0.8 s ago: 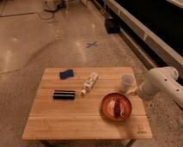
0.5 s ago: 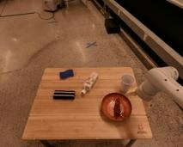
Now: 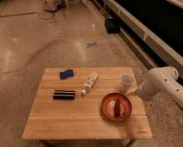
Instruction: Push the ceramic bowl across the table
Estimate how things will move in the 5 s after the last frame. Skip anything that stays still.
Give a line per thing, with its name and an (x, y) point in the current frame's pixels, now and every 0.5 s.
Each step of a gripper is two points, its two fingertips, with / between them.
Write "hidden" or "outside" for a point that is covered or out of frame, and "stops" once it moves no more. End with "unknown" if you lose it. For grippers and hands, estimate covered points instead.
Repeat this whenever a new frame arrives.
red-brown ceramic bowl: (117, 107) (117, 107) (117, 107) (117, 107) (117, 107) (117, 107) (116, 107) (115, 106) (112, 105) (108, 104) (104, 104)
dark wrapped snack bar: (117, 108) (117, 108) (117, 108) (117, 108) (117, 108) (117, 108) (117, 108) (116, 107) (113, 107) (109, 106) (105, 105)
robot's right gripper: (142, 108)/(124, 94) (142, 108)/(124, 94) (142, 108)/(124, 94) (142, 108)/(124, 94) (141, 112)/(123, 100) (136, 116)/(118, 105) (130, 116)/(112, 106) (127, 111)/(110, 102) (123, 109)/(107, 101) (120, 109)/(103, 102) (116, 108)/(100, 101)

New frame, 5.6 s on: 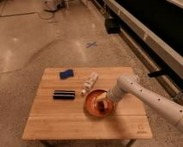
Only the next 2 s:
red-brown ceramic bowl: (99, 103) (95, 103) (89, 103) (83, 104) (79, 104)
dark wrapped snack bar: (101, 105) (96, 104) (91, 104) (85, 105) (82, 105)
robot's right gripper: (111, 107)/(95, 100) (106, 107)/(90, 101) (100, 107)/(84, 102) (95, 107)/(78, 103) (91, 107)/(74, 104)

